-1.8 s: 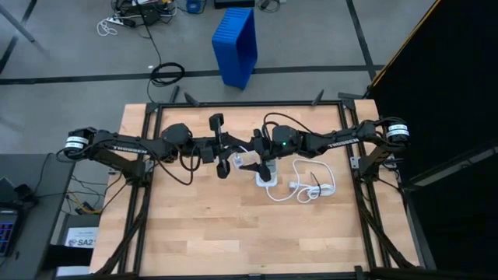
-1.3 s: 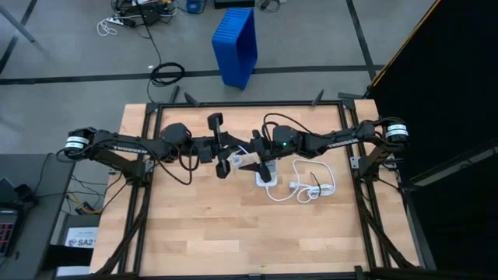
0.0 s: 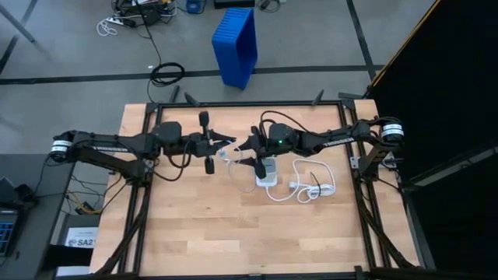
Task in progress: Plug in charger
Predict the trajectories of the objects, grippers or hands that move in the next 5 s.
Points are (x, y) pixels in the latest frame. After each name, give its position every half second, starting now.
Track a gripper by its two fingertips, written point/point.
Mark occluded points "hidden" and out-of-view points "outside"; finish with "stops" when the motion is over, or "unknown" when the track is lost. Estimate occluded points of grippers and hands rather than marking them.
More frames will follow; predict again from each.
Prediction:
robot's left gripper: (236, 140)/(236, 140) (232, 132)/(232, 132) (221, 141)/(221, 141) (223, 141)/(223, 141) (225, 139)/(225, 139) (225, 139)/(225, 139) (224, 139)/(224, 139) (225, 141)/(225, 141) stops
robot's right gripper: (235, 161)/(235, 152) (241, 179)/(236, 171) (239, 160)/(235, 151) (239, 161)/(237, 151) (249, 193)/(247, 182) (246, 197)/(245, 186) (248, 197)/(247, 185) (248, 213)/(247, 202) (258, 215)/(257, 206) (253, 207)/(252, 198) (258, 207)/(257, 199)

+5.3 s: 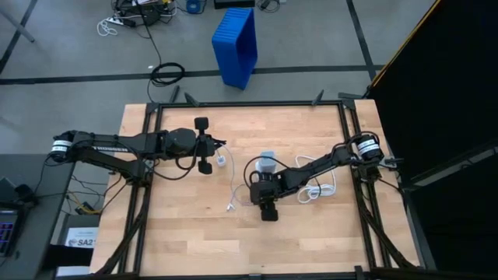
white charger with cable: (221, 161) (222, 161) (221, 161) (222, 163) (224, 167) (224, 165) (222, 168) (222, 174) stops
robot's left gripper: (226, 143)/(226, 143) (226, 142)/(226, 142) (226, 143)/(226, 143) (228, 146)/(228, 146) (228, 149)/(228, 149) (228, 150)/(228, 150) (223, 154)/(223, 154) (222, 172)/(222, 172) (227, 166)/(227, 166) stops
robot's right gripper: (260, 205)/(260, 197) (262, 204)/(262, 204) (259, 209)/(259, 209) (240, 197)/(240, 194) (231, 194)/(232, 182) (234, 193)/(234, 193) (246, 193)/(246, 193) (263, 150)/(263, 150) (247, 185)/(247, 182) (237, 205)/(236, 191) (238, 201)/(238, 200)

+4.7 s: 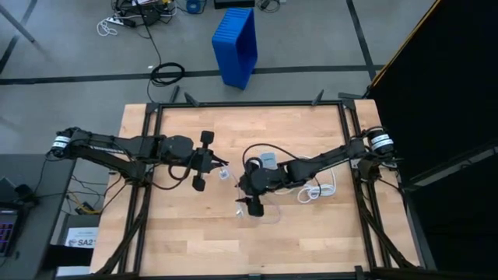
white charger with cable: (224, 174) (224, 177) (224, 180) (223, 184) (221, 183) (218, 182) (222, 172) (216, 179) (218, 183) (223, 186) (223, 187)
robot's left gripper: (228, 164)/(228, 164) (228, 164)/(228, 164) (225, 163)/(225, 163) (222, 177)/(222, 177) (223, 174)/(223, 174) (225, 163)/(225, 163) (224, 160)/(224, 160) (216, 168)/(216, 168) (220, 185)/(220, 185) (223, 183)/(223, 183) (221, 181)/(221, 181)
robot's right gripper: (236, 202)/(236, 189) (236, 201)/(236, 201) (241, 190)/(241, 190) (251, 142)/(251, 142) (249, 167)/(249, 163) (229, 195)/(226, 180) (229, 191)/(229, 189) (227, 153)/(227, 153) (222, 132)/(222, 132) (224, 154)/(223, 152) (239, 165)/(238, 150)

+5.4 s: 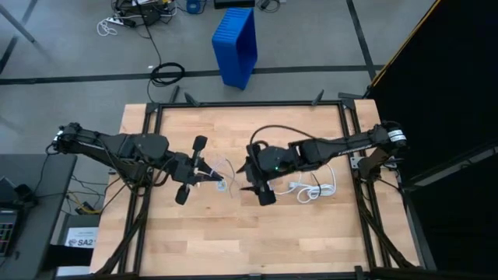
white charger with cable: (221, 185) (213, 184) (214, 186) (218, 187) (221, 188) (229, 184) (241, 172) (250, 156) (253, 157) (255, 167) (254, 167)
robot's left gripper: (222, 179)/(222, 179) (223, 176)/(223, 176) (223, 176)/(223, 176) (223, 174)/(223, 174) (224, 171)/(224, 171) (217, 135)/(217, 135) (204, 119)/(204, 119) (211, 135)/(212, 138) (210, 122)/(216, 137) (204, 125)/(208, 141) (225, 150)/(226, 165)
robot's right gripper: (241, 188)/(238, 174) (232, 200)/(229, 186) (220, 189)/(218, 174) (216, 199)/(213, 185) (218, 196)/(217, 190) (230, 193)/(229, 187) (240, 186)/(239, 180) (250, 165)/(250, 159) (254, 165)/(254, 160) (257, 177)/(255, 172) (254, 178)/(252, 172)

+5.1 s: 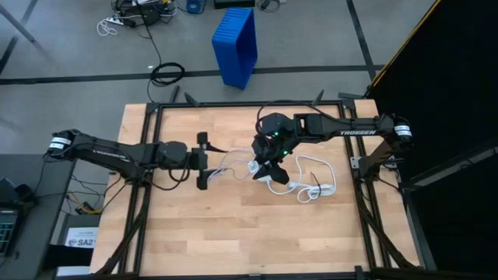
white charger with cable: (254, 167) (256, 169) (258, 170) (260, 171) (261, 153) (262, 135) (259, 133) (254, 143) (253, 152) (253, 159) (250, 159)
robot's left gripper: (227, 153)/(227, 168) (235, 160)/(234, 173) (227, 142)/(227, 142) (187, 98)/(187, 98) (192, 112)/(193, 114) (203, 136)/(207, 148) (223, 149)/(224, 163) (238, 155)/(238, 168) (245, 147)/(245, 161) (246, 145)/(246, 159) (247, 150)/(247, 157)
robot's right gripper: (254, 177)/(251, 172) (253, 177)/(251, 171) (256, 181)/(254, 176) (260, 180)/(259, 174) (254, 153)/(255, 146) (259, 126)/(262, 120) (255, 144)/(256, 138) (249, 147)/(250, 141) (251, 165)/(250, 159) (252, 169)/(251, 163) (250, 162)/(250, 156)

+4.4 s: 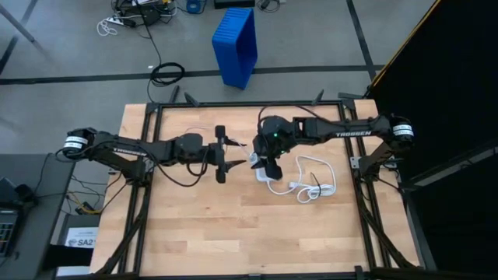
white charger with cable: (254, 159) (251, 159) (247, 159) (243, 159) (243, 159) (242, 157) (234, 152) (228, 150) (236, 153) (243, 156) (243, 157)
robot's left gripper: (246, 146)/(246, 160) (247, 148)/(247, 157) (246, 154)/(246, 155) (245, 154)/(245, 154) (245, 155)/(245, 155) (245, 153)/(245, 153) (236, 147)/(236, 147) (217, 147)/(217, 147) (234, 149)/(234, 149) (239, 151)/(239, 151) (239, 152)/(239, 152)
robot's right gripper: (252, 168)/(251, 162) (251, 162)/(250, 156) (243, 166)/(242, 160) (236, 163)/(236, 157) (238, 163)/(238, 157) (239, 168)/(238, 154) (240, 166)/(240, 155) (246, 161)/(245, 150) (239, 168)/(238, 152) (239, 166)/(238, 152) (239, 162)/(239, 155)

